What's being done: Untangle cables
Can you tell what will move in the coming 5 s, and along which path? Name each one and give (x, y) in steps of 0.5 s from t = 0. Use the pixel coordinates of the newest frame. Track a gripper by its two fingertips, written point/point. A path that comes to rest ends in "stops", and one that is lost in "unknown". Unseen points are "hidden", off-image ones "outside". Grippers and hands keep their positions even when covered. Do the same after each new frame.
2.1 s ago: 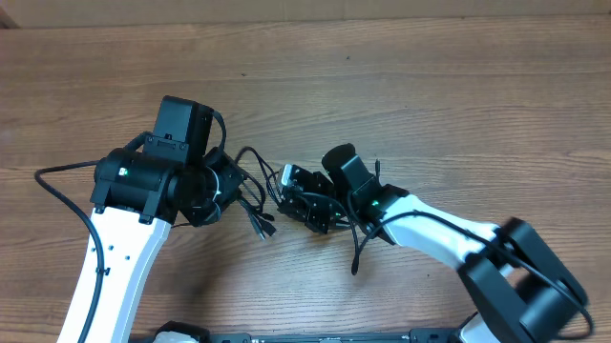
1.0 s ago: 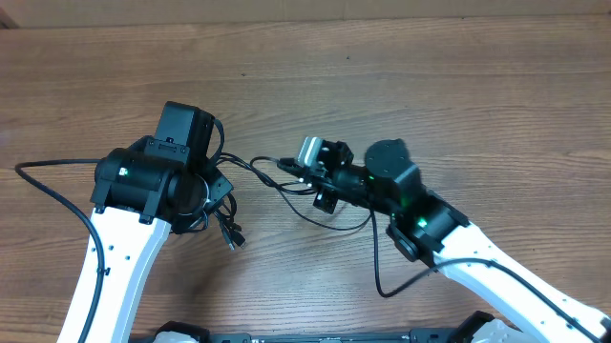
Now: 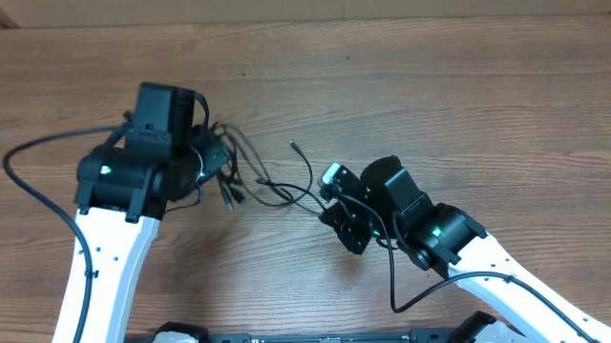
tangled black cables: (260, 174) (251, 139) (258, 155) (279, 188) (293, 216) (302, 221) (305, 223) (310, 216) (316, 184) (322, 140) (328, 130)
robot's left gripper: (210, 156)/(210, 156) (205, 130)/(205, 130) (225, 149)/(225, 149) (232, 196)/(232, 196) (249, 210)/(249, 211) (264, 207)/(264, 207) (283, 213)/(283, 217) (276, 179)/(288, 234) (258, 143)/(305, 174) (281, 136)/(328, 129) (295, 140)/(325, 100)
robot's right gripper: (325, 219)/(325, 219) (370, 204)/(392, 200) (334, 172)/(372, 157) (315, 197)/(334, 160) (321, 236)/(315, 174) (319, 244)/(308, 188) (310, 202)/(310, 186) (312, 183)/(312, 183) (337, 135)/(337, 135) (362, 90)/(362, 90) (371, 77)/(371, 77)

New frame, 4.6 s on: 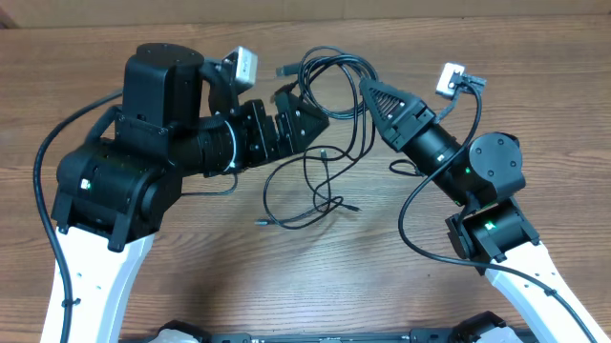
tangled black cables: (325, 133) (329, 129) (329, 130) (333, 125) (336, 120) (329, 126) (327, 130) (314, 145) (302, 160) (298, 167) (294, 173)
robot's left gripper: (283, 139)/(327, 120) (298, 138)/(326, 96) (309, 130)/(331, 94) (323, 138)/(355, 91) (328, 115)/(342, 87) (335, 108)/(344, 87) (335, 95)/(335, 95) (333, 90)/(333, 90) (302, 120)/(302, 120) (297, 131)/(297, 131) (303, 141)/(303, 141)
robot's right gripper: (366, 86)/(366, 86) (369, 79)/(369, 79) (365, 83)/(365, 83) (379, 72)/(379, 72) (380, 71)/(380, 71) (366, 82)/(366, 82) (365, 83)/(365, 83) (356, 100)/(357, 103) (344, 122)/(356, 126) (331, 144)/(342, 133) (332, 143)/(342, 132)

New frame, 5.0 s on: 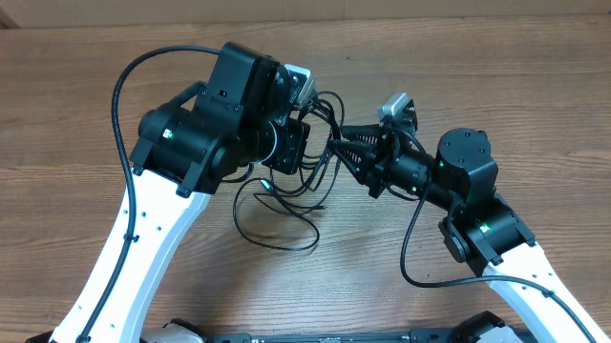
tangled black cables: (294, 173) (294, 173) (295, 171) (296, 167) (293, 170) (275, 178) (261, 176) (254, 171) (275, 181) (314, 190) (316, 189)
robot's left gripper: (303, 142)/(303, 142) (311, 142)/(311, 142) (312, 140)/(312, 140) (299, 120)/(299, 120) (266, 124)/(267, 123) (244, 125)/(244, 124) (219, 91)/(220, 91) (162, 101)/(162, 101) (257, 138)/(271, 143) (274, 136)/(315, 150) (253, 112)/(305, 125)
robot's right gripper: (333, 142)/(342, 131) (334, 142)/(344, 131) (337, 136)/(338, 136) (325, 168)/(325, 168) (322, 173)/(322, 173) (339, 156)/(348, 152) (346, 153)/(362, 150) (347, 153)/(362, 150) (378, 133)/(399, 133) (395, 138)/(431, 145) (384, 151)/(420, 157)

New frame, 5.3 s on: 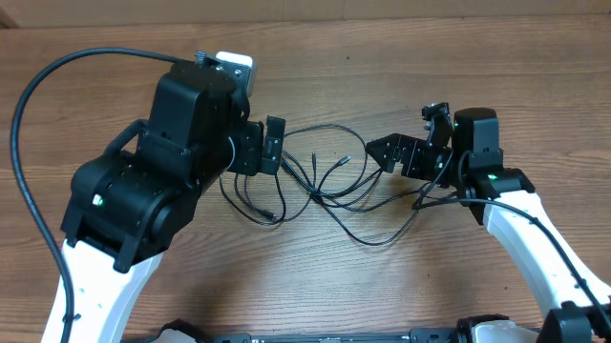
robot's right gripper: (369, 149)/(400, 154) (352, 148)/(380, 148) (345, 169)/(371, 173) (330, 185)/(360, 190) (324, 179)/(356, 197) (324, 184)/(351, 205) (327, 185)/(345, 204) (334, 193)/(341, 200) (340, 195)/(345, 200) (343, 194)/(343, 194) (320, 163)/(320, 163)

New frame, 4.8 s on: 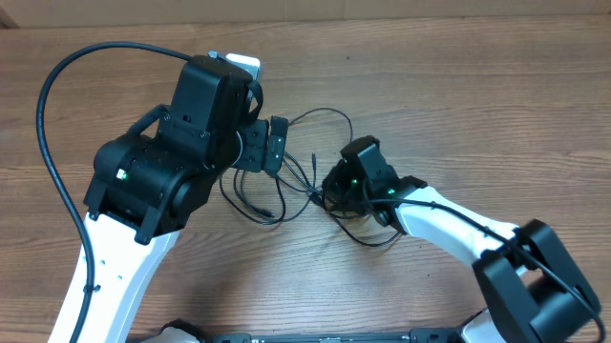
robot's right gripper: (327, 184)/(327, 184) (341, 131)/(341, 131) (366, 111)/(392, 121) (314, 132)/(349, 153) (304, 150)/(325, 174) (315, 161)/(330, 182) (316, 168)/(325, 181) (319, 176)/(321, 179) (323, 180)/(323, 180) (330, 151)/(330, 151) (349, 121)/(349, 121)

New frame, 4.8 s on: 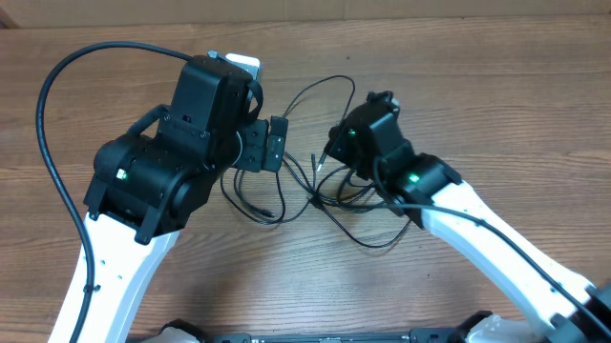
tangled black cables: (317, 177) (317, 178) (317, 179) (317, 179) (317, 179) (317, 179) (317, 179) (318, 179) (319, 179) (327, 172) (347, 165)
robot's right gripper: (336, 134)/(336, 134) (367, 94)/(367, 94) (434, 81)/(444, 85) (346, 92)/(390, 105) (304, 85)/(334, 107) (290, 101)/(318, 125) (286, 90)/(309, 115) (281, 106)/(281, 106) (296, 104)/(296, 104) (353, 60)/(353, 60) (425, 15)/(425, 15)

